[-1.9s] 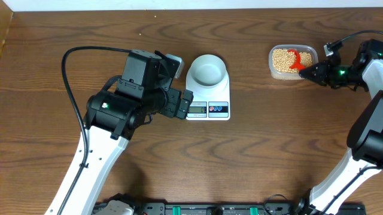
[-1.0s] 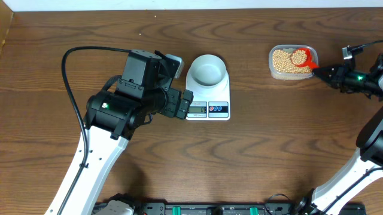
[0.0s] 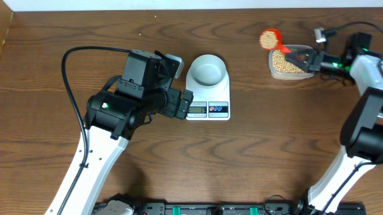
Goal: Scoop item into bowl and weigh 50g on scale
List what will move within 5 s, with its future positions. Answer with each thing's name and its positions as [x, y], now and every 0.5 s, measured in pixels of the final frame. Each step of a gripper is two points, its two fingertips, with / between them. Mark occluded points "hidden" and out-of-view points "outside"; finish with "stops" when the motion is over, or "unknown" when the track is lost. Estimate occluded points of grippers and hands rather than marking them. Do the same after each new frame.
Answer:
red plastic scoop: [273, 41] [252, 50] [231, 60] [210, 69] [209, 66] [209, 64] [210, 59] [210, 53] [260, 27] [286, 33] [294, 49]
robot's right gripper: [285, 55]/[285, 55] [248, 54]/[248, 54] [229, 70]/[229, 70] [224, 76]/[224, 76] [222, 73]/[222, 73] [220, 75]/[220, 75] [220, 69]/[220, 69] [221, 64]/[221, 64] [270, 37]/[270, 37] [295, 48]/[295, 48] [304, 63]/[304, 63]

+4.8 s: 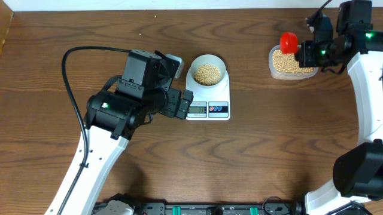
red plastic scoop: [290, 45] [299, 54] [295, 60] [289, 62] [297, 59] [301, 52] [283, 47] [252, 49] [225, 51] [219, 54] [211, 58]
robot's right gripper: [297, 57]/[297, 57] [309, 65]/[309, 65] [300, 68]/[300, 68] [288, 74]/[288, 74] [308, 70]/[308, 70] [313, 65]/[313, 65] [293, 59]/[293, 59] [261, 57]/[261, 57] [240, 63]/[240, 63] [233, 67]/[233, 67] [225, 68]/[225, 68]

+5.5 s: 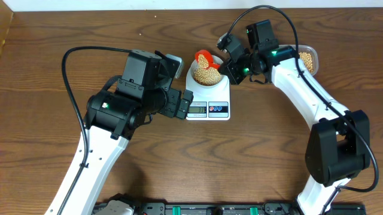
red plastic scoop: [206, 60] [208, 62] [209, 61] [209, 60] [209, 60] [208, 58] [208, 55] [215, 49] [254, 29] [276, 42] [298, 55]
robot's right gripper: [220, 70]/[220, 70] [222, 71]/[222, 71] [223, 70]/[223, 70] [223, 70]/[223, 70] [223, 70]/[223, 70] [223, 69]/[223, 69] [224, 65]/[224, 65] [224, 60]/[224, 60] [268, 44]/[268, 44] [300, 60]/[300, 60] [306, 66]/[306, 66]

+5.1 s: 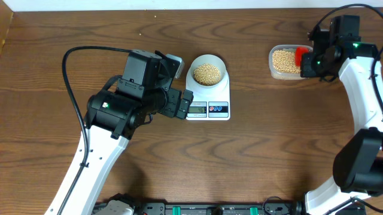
red plastic scoop: [302, 57] [299, 59] [296, 60] [289, 53] [280, 41] [252, 38] [225, 45] [218, 49] [217, 52] [216, 54] [215, 55]
robot's right gripper: [305, 68]/[305, 68] [300, 72]/[300, 72] [293, 71]/[293, 71] [303, 66]/[303, 66] [290, 53]/[290, 53] [258, 50]/[258, 50] [237, 56]/[237, 56] [233, 61]/[233, 61] [233, 64]/[233, 64] stops

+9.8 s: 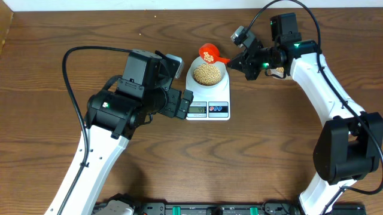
red plastic scoop: [211, 54] [212, 53] [212, 51] [213, 51] [213, 51] [214, 52] [213, 53] [214, 51] [215, 49] [228, 42] [249, 32]
robot's right gripper: [228, 64]/[228, 64] [229, 63]/[229, 63] [229, 61]/[229, 61] [230, 61]/[230, 61] [231, 62]/[231, 62] [231, 62]/[231, 62] [231, 62]/[231, 62] [229, 62]/[229, 62] [232, 60]/[232, 60] [241, 53]/[241, 53] [287, 51]/[287, 51]

